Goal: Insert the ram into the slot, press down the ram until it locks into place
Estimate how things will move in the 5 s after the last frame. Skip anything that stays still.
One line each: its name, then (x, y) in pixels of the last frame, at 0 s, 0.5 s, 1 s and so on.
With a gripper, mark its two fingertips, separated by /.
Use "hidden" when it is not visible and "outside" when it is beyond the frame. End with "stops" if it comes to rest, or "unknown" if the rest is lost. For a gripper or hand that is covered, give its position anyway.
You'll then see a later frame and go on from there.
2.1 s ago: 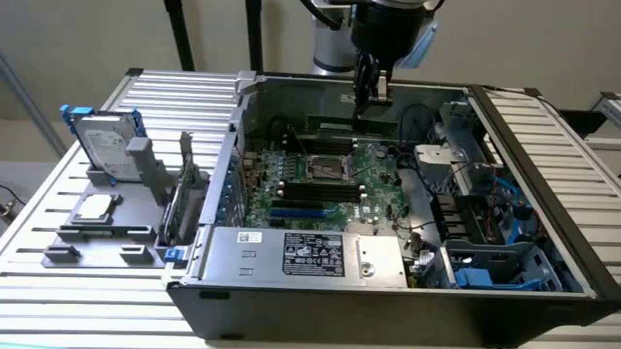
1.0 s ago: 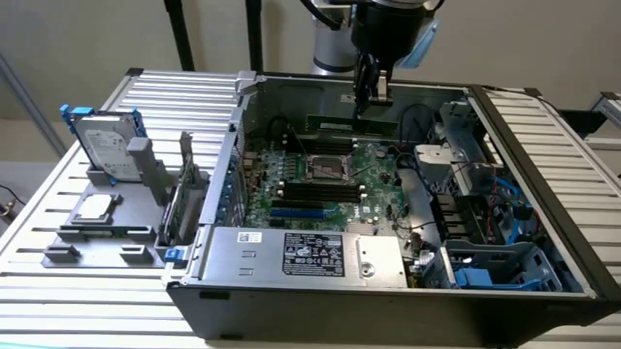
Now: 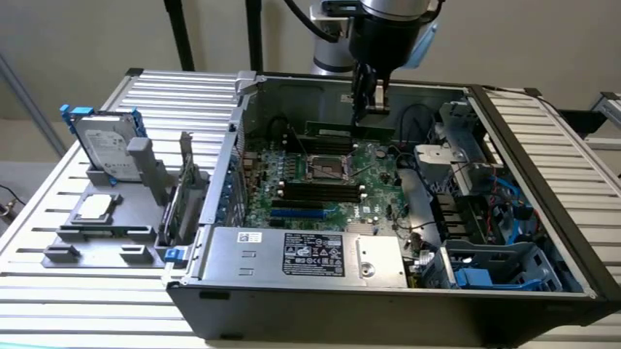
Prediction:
green RAM stick: (349, 132) (347, 135) (345, 137) (344, 138) (343, 139) (339, 143) (335, 146) (331, 149) (330, 153) (328, 157) (327, 161)
black robot gripper: (352, 127)/(353, 124) (350, 130)/(351, 128) (347, 133)/(348, 130) (346, 134)/(347, 131) (346, 135)/(347, 133) (342, 139)/(343, 136) (338, 142)/(339, 139) (334, 145)/(335, 142) (333, 149)/(334, 146) (332, 153)/(333, 150) (332, 157)/(332, 154)

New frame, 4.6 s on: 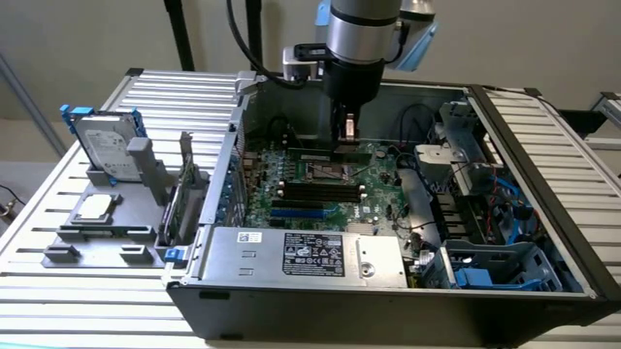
green RAM stick: (328, 158) (327, 161) (327, 165) (326, 168) (325, 171) (325, 173) (324, 175) stops
black robot gripper: (332, 154)/(333, 151) (331, 157)/(332, 155) (331, 161)/(332, 158) (331, 164)/(331, 161) (330, 167)/(331, 164) (330, 170)/(331, 167) (330, 172)/(331, 169) (330, 174)/(331, 171) stops

